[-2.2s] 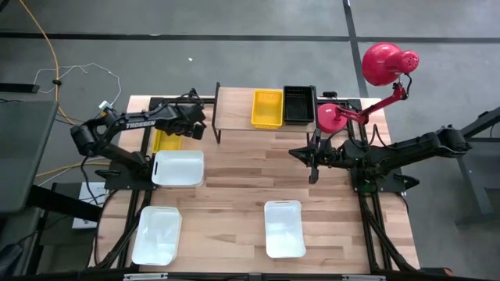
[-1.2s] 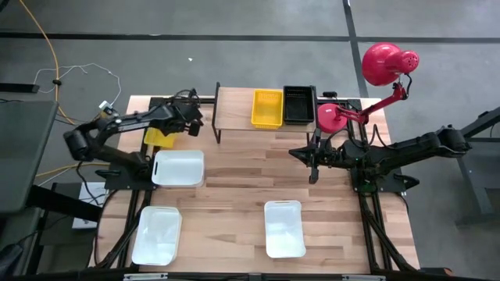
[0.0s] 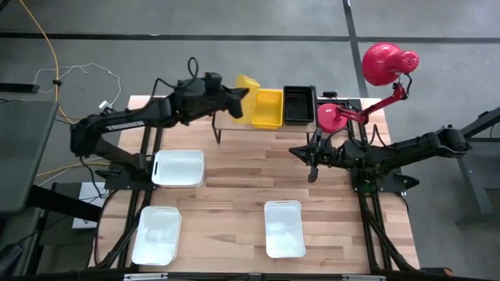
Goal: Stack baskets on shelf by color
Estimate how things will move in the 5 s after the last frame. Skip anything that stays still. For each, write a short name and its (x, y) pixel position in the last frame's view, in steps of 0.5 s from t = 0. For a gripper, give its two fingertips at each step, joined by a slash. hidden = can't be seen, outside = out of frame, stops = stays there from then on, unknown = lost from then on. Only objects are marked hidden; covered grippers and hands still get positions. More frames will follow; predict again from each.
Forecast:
yellow basket: (245, 99) (257, 101) (261, 103) (260, 106) (260, 107) (264, 103) stops
robot's left gripper: (248, 88)/(248, 88) (262, 89)/(262, 89) (267, 92)/(267, 92) (269, 94)/(270, 94) (271, 95)/(272, 96) (273, 93)/(274, 93) (273, 94)/(274, 95) (271, 94)/(277, 98) (257, 84)/(265, 90) (235, 112)/(235, 112) (208, 134)/(208, 134)
robot's right gripper: (289, 150)/(289, 150) (289, 150)/(289, 150) (289, 150)/(289, 150) (289, 150)/(289, 150) (289, 150)/(289, 150) (289, 150)/(289, 150) (289, 150)/(289, 150) (289, 150)/(289, 150) (289, 150)/(289, 150) (291, 140)/(291, 140) (289, 116)/(289, 116)

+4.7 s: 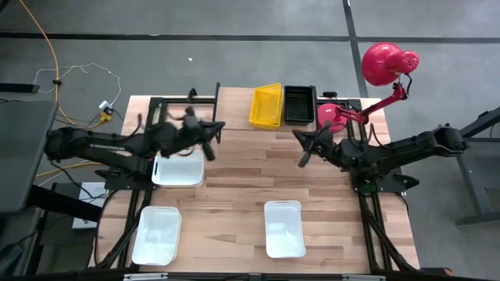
robot's left gripper: (224, 123)/(224, 123) (206, 142)/(206, 142) (206, 147)/(206, 147) stops
robot's right gripper: (292, 131)/(292, 131) (289, 106)/(289, 106) (280, 102)/(280, 102) (275, 100)/(275, 100) (276, 96)/(276, 96) (267, 108)/(267, 108) (262, 111)/(262, 111) (253, 138)/(253, 138) (262, 131)/(262, 131) (266, 126)/(266, 126) (268, 125)/(268, 125)

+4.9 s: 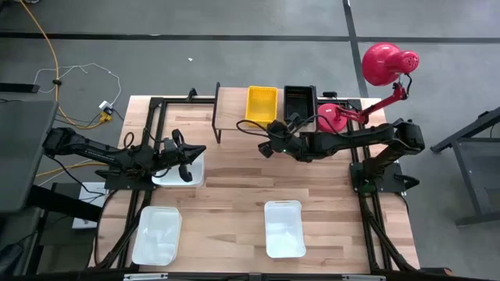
white basket: (178, 168) (178, 168) (178, 168) (178, 168) (178, 168) (178, 168) (178, 168) (179, 167) (184, 164) (193, 159) (215, 135)
robot's left gripper: (206, 147)/(206, 147) (206, 147)/(206, 147) (207, 150)/(207, 150) (196, 135)/(201, 144) (189, 143)/(194, 154) (187, 138)/(188, 150) (182, 140)/(180, 152) (180, 142)/(179, 153) (181, 147)/(181, 147) (186, 142)/(186, 142) (203, 115)/(203, 115)
robot's right gripper: (268, 125)/(268, 125) (271, 126)/(271, 126) (287, 166)/(287, 166) (291, 168)/(291, 168) stops

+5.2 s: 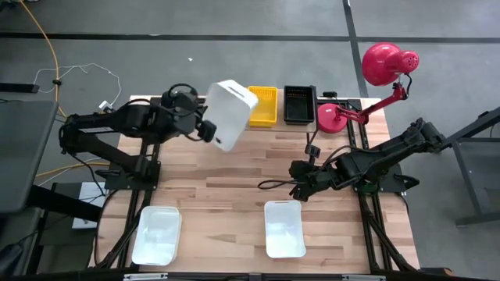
yellow basket: (262, 105) (262, 105) (266, 106) (273, 106) stops
yellow basket: (262, 107) (262, 107) (266, 108) (273, 107) stops
white basket: (228, 115) (228, 105) (231, 105) stops
robot's left gripper: (205, 105)/(205, 105) (208, 101)/(208, 101) (213, 101)/(213, 101) (218, 102)/(218, 102) (215, 98)/(216, 98) (215, 95)/(219, 95) (223, 83)/(231, 88) (211, 147)/(213, 157) (205, 161)/(206, 171) stops
robot's right gripper: (289, 170)/(289, 170) (289, 170)/(289, 170) (289, 170)/(289, 170) (289, 170)/(289, 170) (289, 170)/(289, 170) (289, 171)/(289, 171) (289, 171)/(289, 171) (287, 173)/(287, 173) (274, 182)/(275, 176) (280, 207)/(281, 195) (283, 211)/(283, 199)

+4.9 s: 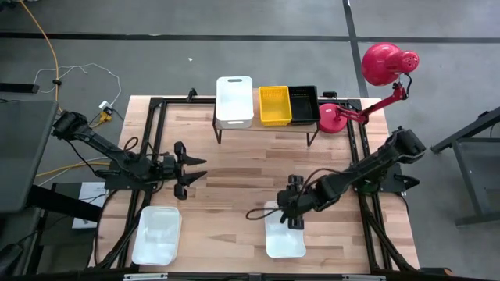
white basket: (284, 229) (284, 229) (284, 228) (265, 222) (258, 212) (250, 210) (238, 154) (235, 105) (237, 88) (241, 98) (239, 100)
robot's right gripper: (282, 210)/(283, 198) (284, 211)/(284, 200) (284, 201)/(284, 200) (269, 192)/(269, 192) (262, 182)/(262, 182) (255, 177)/(255, 177) (249, 125)/(249, 125) (253, 78)/(253, 78) (254, 65)/(254, 65) (255, 73)/(255, 73) (255, 73)/(255, 73)

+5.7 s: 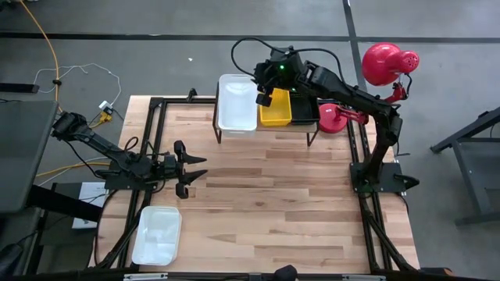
robot's right gripper: (252, 80)/(254, 72) (246, 71)/(247, 69) (242, 75)/(242, 75) (246, 72)/(246, 72) (246, 71)/(246, 71) (259, 93)/(263, 90) (257, 94)/(268, 89) (251, 95)/(262, 92) (254, 95)/(257, 94) (252, 90)/(252, 90) (255, 80)/(255, 80)

